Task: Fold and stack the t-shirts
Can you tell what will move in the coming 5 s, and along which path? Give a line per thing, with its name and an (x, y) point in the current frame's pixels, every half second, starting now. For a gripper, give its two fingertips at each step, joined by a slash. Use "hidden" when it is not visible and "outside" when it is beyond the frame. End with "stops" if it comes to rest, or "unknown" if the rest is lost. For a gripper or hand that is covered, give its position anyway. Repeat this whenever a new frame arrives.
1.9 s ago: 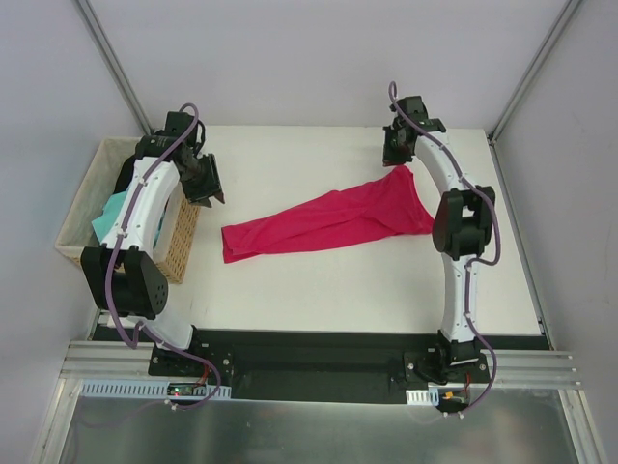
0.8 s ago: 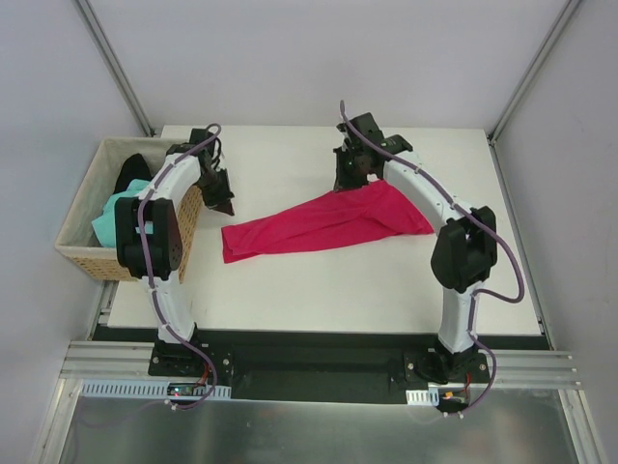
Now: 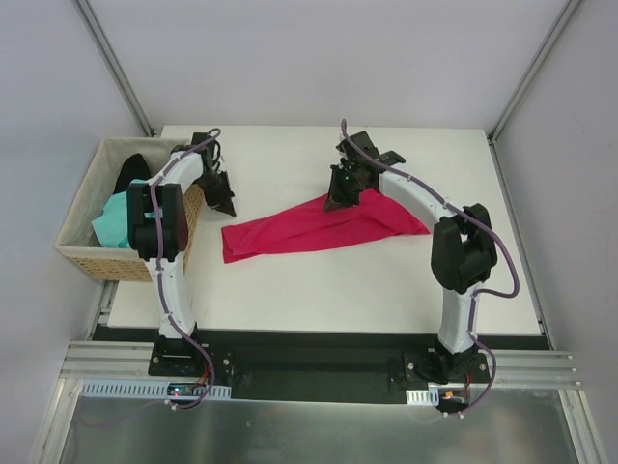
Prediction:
red t-shirt: (342, 218) (341, 220) (340, 221) (340, 223) (340, 223) (339, 223) (338, 219) (335, 213) stops
robot's left gripper: (235, 214)/(235, 213) (239, 222)/(240, 222) (240, 232)/(241, 232) (240, 246)/(241, 245) (248, 247)/(248, 247) (247, 248)/(248, 248) (245, 235)/(246, 235) (242, 220)/(243, 219) (240, 222)/(241, 221) (240, 209)/(241, 209) (235, 206)/(236, 206)
robot's right gripper: (325, 210)/(325, 210) (341, 174)/(341, 174) (369, 171)/(369, 171) (379, 191)/(379, 191) (401, 198)/(401, 198) (400, 206)/(400, 206) (394, 192)/(394, 192) (383, 174)/(383, 174) (384, 168)/(384, 168) (365, 142)/(365, 142) (324, 203)/(324, 203)

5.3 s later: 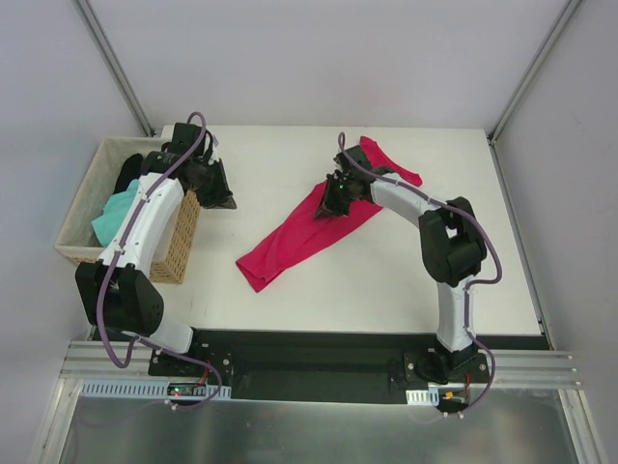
red t-shirt: (332, 210) (332, 210) (337, 212) (350, 220) (360, 225) (364, 229) (368, 232) (368, 232) (368, 232) (363, 231) (353, 230)
robot's left gripper: (235, 205)/(236, 205) (233, 200)/(234, 200) (229, 202)/(231, 201) (229, 202)/(230, 201) (232, 200)/(234, 200) (237, 200)/(238, 200) (237, 197)/(239, 197) (242, 186)/(244, 186) (244, 186)/(246, 185) stops
robot's right gripper: (315, 217)/(315, 217) (318, 233)/(318, 233) (324, 236)/(324, 236) (349, 245)/(349, 245) (371, 254)/(371, 254) (368, 216)/(368, 216) (368, 192)/(368, 192) (386, 178)/(386, 178) (391, 186)/(391, 186) (378, 185)/(378, 185) (357, 178)/(357, 178)

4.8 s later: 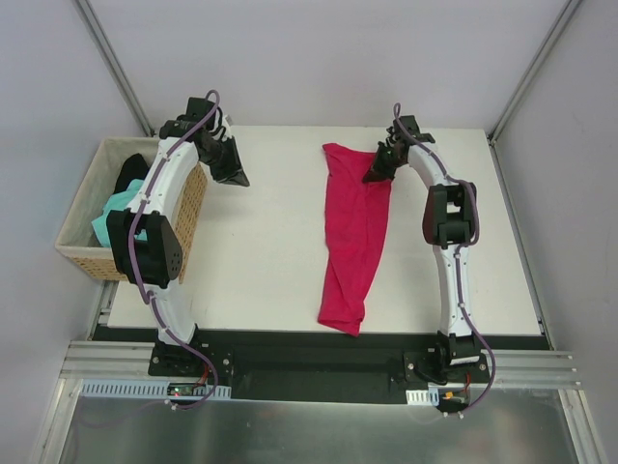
red t-shirt: (354, 230) (351, 229) (351, 229) (351, 229) (351, 229) (351, 229) (351, 228) (354, 215) (356, 209) (356, 206) (356, 203)
robot's left gripper: (248, 183)/(249, 183) (247, 185)/(249, 184) (254, 192)/(256, 191) (283, 213)/(284, 213) (297, 235)/(299, 235) (306, 228)/(307, 227) (307, 220)/(309, 220) (295, 206)/(296, 205) (290, 205)/(292, 205) (303, 217)/(304, 217) (319, 241)/(322, 241)
robot's right gripper: (363, 181)/(363, 181) (346, 172)/(346, 172) (373, 139)/(374, 139) (358, 199)/(361, 200) (356, 218)/(360, 219) (356, 225)/(356, 225) (352, 229)/(352, 229) (359, 207)/(359, 207) (361, 193)/(362, 194) (369, 188)/(373, 190) (365, 199)/(369, 200)

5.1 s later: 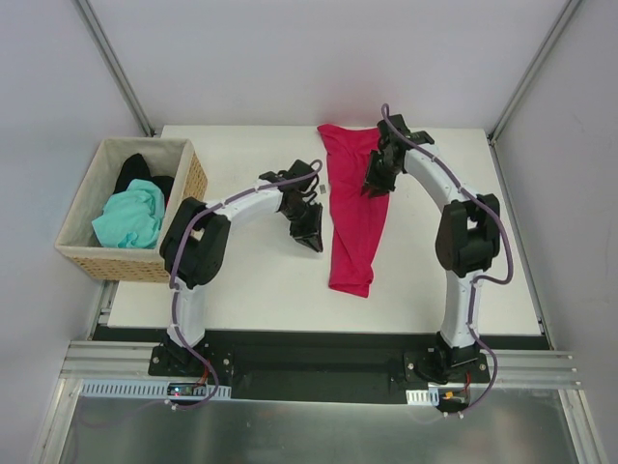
robot's left gripper: (320, 249)/(323, 249) (317, 272)/(322, 272) (318, 271)/(323, 271) (325, 273)/(330, 273) (332, 273)/(337, 273) (334, 273)/(339, 274) (332, 276)/(336, 276) (331, 279)/(332, 279) stops
robot's right gripper: (362, 195)/(368, 197) (358, 197)/(366, 200) (349, 203)/(357, 205) (346, 200)/(354, 202) (348, 199)/(356, 201) (350, 198)/(358, 200) (352, 197)/(360, 199) stops

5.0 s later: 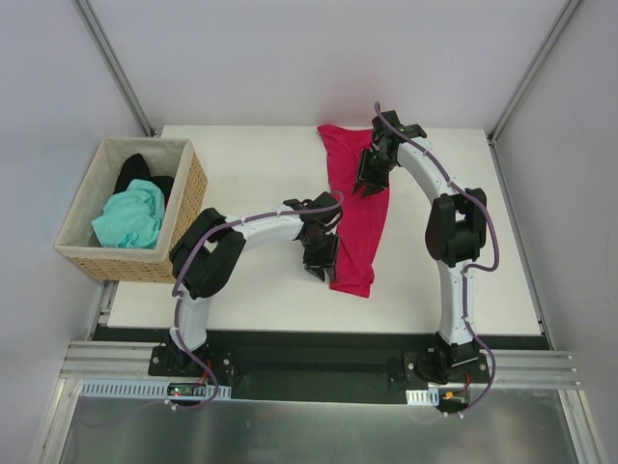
robot's left gripper: (326, 279)/(335, 279) (326, 277)/(334, 278) (328, 274)/(336, 274) (331, 277)/(339, 277) (338, 275)/(339, 275) (336, 275)/(340, 275) (335, 278)/(336, 279) (329, 279)/(330, 279) (324, 281)/(325, 281) stops
robot's right gripper: (354, 193)/(361, 196) (353, 192)/(361, 195) (351, 190)/(359, 193) (353, 189)/(361, 192) (362, 177)/(370, 181) (361, 176)/(369, 180) (361, 170)/(369, 174) (362, 168)/(370, 172) (361, 167)/(369, 172) (362, 211)/(369, 215) (362, 218)/(368, 222)

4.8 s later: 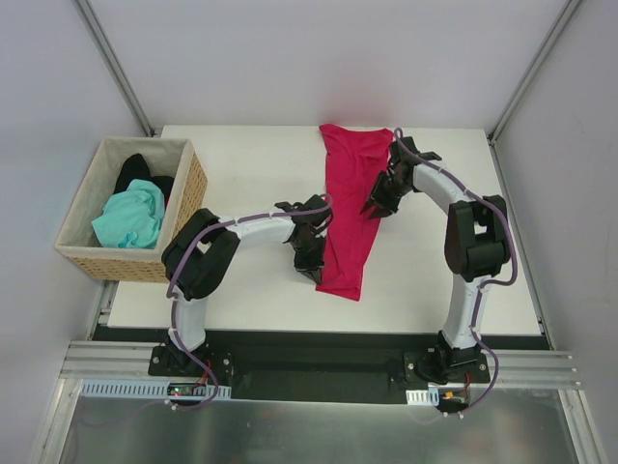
robot's left gripper: (320, 282)/(321, 282) (316, 276)/(317, 276) (309, 267)/(310, 267) (309, 268)/(310, 267) (311, 269)/(311, 269) (313, 276)/(314, 276) (309, 279)/(310, 279) (307, 284)/(308, 284) (303, 284)/(309, 284) (308, 259)/(314, 259) (307, 242)/(313, 242)
robot's right gripper: (362, 213)/(368, 217) (362, 214)/(368, 219) (363, 206)/(369, 211) (361, 203)/(368, 207) (371, 178)/(378, 182) (372, 169)/(380, 174) (372, 169)/(380, 174) (371, 169)/(379, 174) (370, 168)/(378, 172) (378, 172)/(387, 177) (368, 214)/(380, 219)

